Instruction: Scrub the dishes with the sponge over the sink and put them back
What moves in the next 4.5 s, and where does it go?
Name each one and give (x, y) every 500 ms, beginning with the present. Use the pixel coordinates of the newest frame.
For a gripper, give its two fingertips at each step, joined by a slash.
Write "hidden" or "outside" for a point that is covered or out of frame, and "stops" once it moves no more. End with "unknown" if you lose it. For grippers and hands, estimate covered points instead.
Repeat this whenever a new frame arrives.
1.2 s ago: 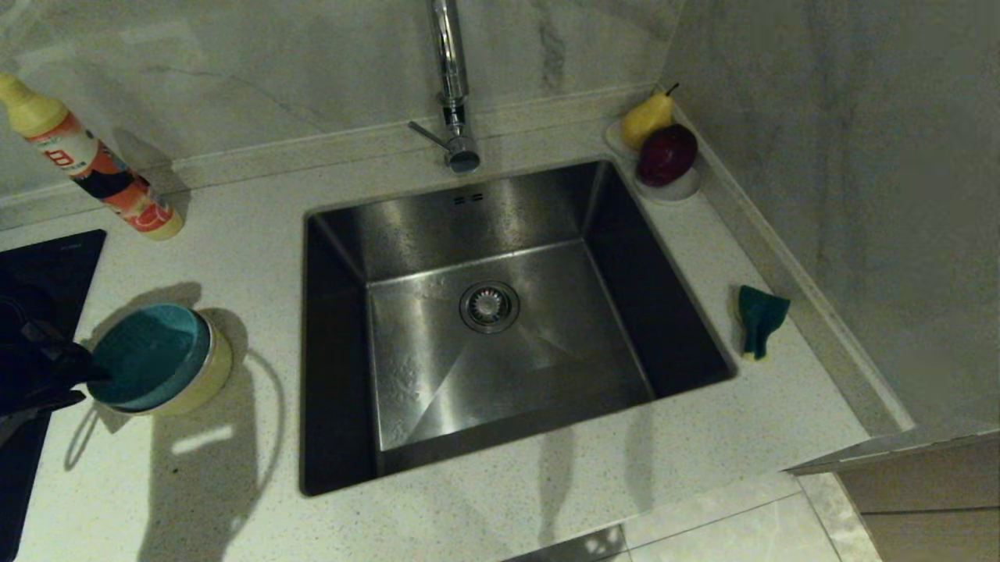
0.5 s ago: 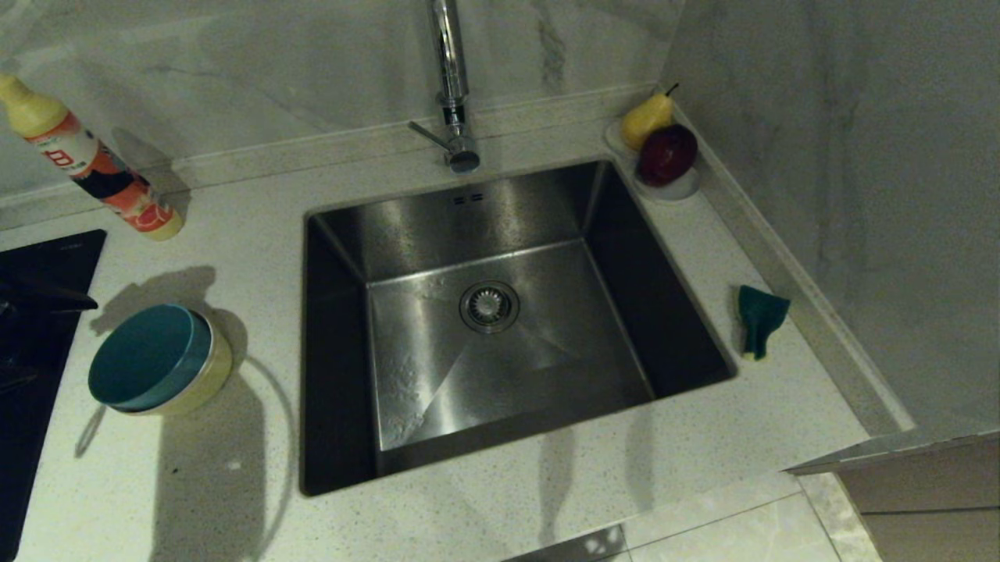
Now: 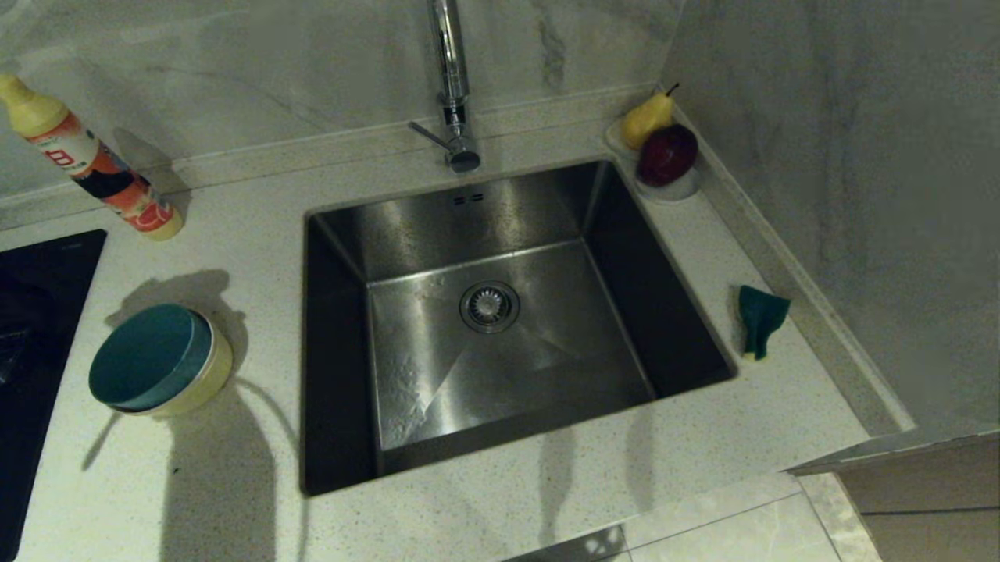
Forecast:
robot's left gripper: (21, 328)/(29, 318) outside outside outside outside outside stops

